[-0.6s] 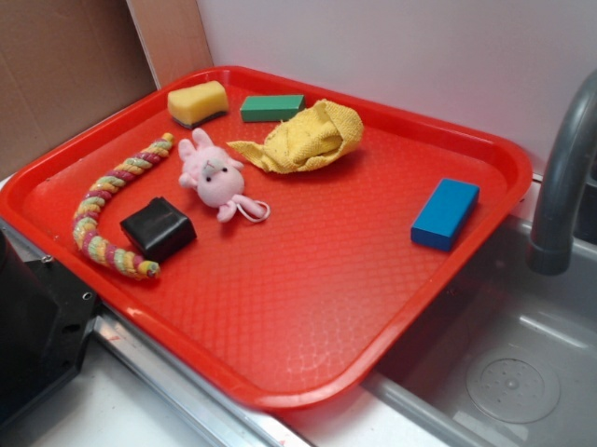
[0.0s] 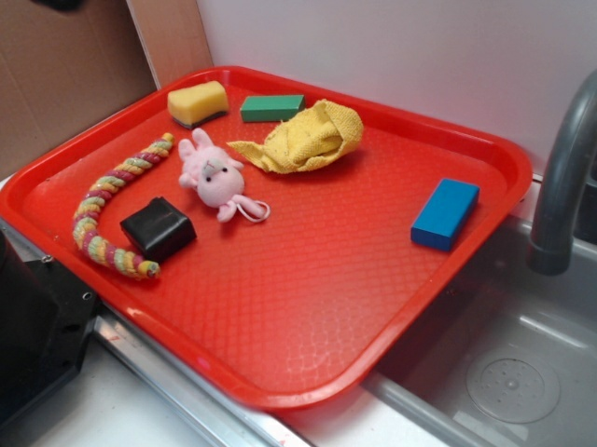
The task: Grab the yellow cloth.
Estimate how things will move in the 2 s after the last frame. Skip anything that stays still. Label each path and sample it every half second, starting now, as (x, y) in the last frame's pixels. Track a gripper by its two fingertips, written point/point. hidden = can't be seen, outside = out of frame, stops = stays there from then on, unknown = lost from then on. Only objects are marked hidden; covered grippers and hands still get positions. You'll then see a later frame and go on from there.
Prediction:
robot's right gripper: outside (199, 58)/(233, 88) (287, 100)/(311, 141) (333, 132)/(355, 170) (297, 127)/(310, 142)

